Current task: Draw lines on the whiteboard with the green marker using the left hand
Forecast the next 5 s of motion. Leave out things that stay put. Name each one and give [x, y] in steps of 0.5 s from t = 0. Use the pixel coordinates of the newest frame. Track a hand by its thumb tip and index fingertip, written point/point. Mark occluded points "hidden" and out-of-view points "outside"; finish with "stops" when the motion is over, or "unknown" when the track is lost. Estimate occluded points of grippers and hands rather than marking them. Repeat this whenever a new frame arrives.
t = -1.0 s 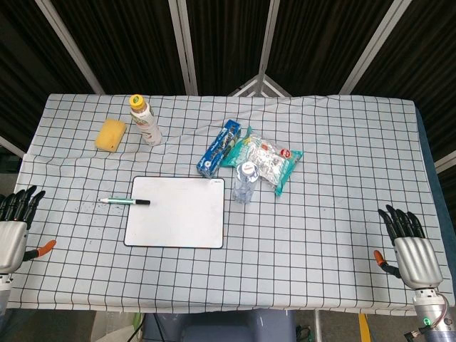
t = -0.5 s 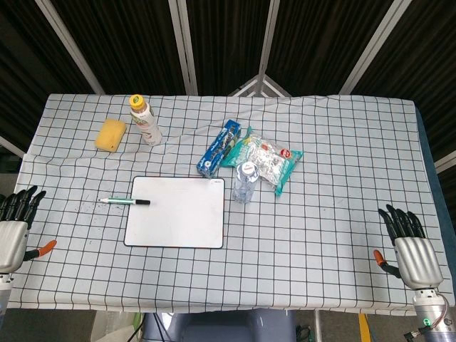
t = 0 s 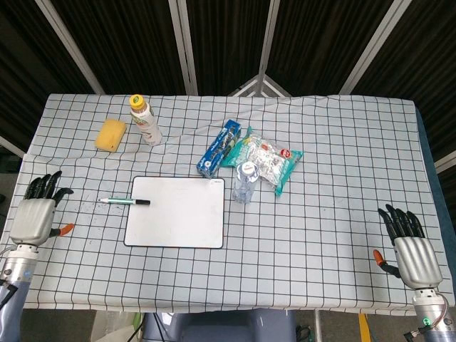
green marker with black cap: [125, 202] [125, 202] [125, 202] [125, 202] [129, 201] [149, 200] [185, 202] [194, 204] [185, 199] [165, 179] [189, 207]
left robot hand: [73, 225]/[73, 192] [101, 210]/[101, 195] [115, 206]/[117, 195] [122, 206]/[124, 197] [129, 204]/[129, 198] [150, 203]/[148, 197] [185, 206]/[184, 199] [195, 208]/[193, 202] [185, 202]/[183, 196] [167, 182]/[165, 176] [189, 211]/[188, 204]

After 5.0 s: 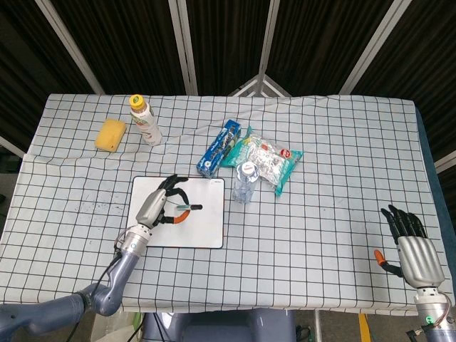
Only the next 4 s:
green marker with black cap: [189, 207] [199, 211] [193, 212] [176, 213] [156, 208] [127, 203] [116, 203] [122, 202] [125, 198]
left robot hand: [189, 211]/[188, 204] [199, 214]/[197, 207] [193, 216]/[191, 209] [176, 216]/[174, 209] [156, 212]/[155, 205] [127, 207]/[126, 200] [115, 207]/[114, 200] [121, 213]/[120, 198] [105, 222]/[101, 184]

